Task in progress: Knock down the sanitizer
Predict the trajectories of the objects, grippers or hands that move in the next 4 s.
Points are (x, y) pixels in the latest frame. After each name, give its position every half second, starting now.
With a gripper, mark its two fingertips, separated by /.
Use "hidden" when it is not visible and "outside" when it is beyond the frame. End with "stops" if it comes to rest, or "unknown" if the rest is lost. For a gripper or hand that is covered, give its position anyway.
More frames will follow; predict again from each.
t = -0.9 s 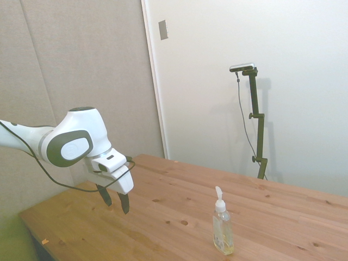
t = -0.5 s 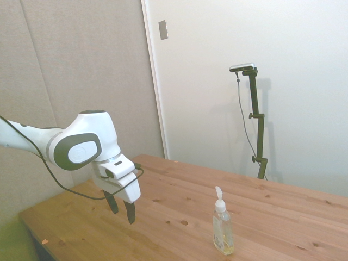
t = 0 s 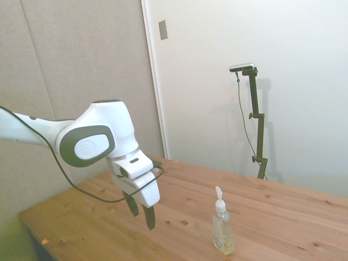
clear sanitizer pump bottle: (222, 227) (222, 227) (222, 227) (225, 227) (235, 227) (248, 227) stops
gripper: (152, 224)/(137, 212) (183, 226)/(168, 213) (197, 229)/(189, 221) (211, 229)/(209, 227) (232, 222)/(232, 222) (243, 219)/(243, 219) (231, 214)/(231, 214) (210, 213)/(205, 208) (182, 210)/(170, 200)

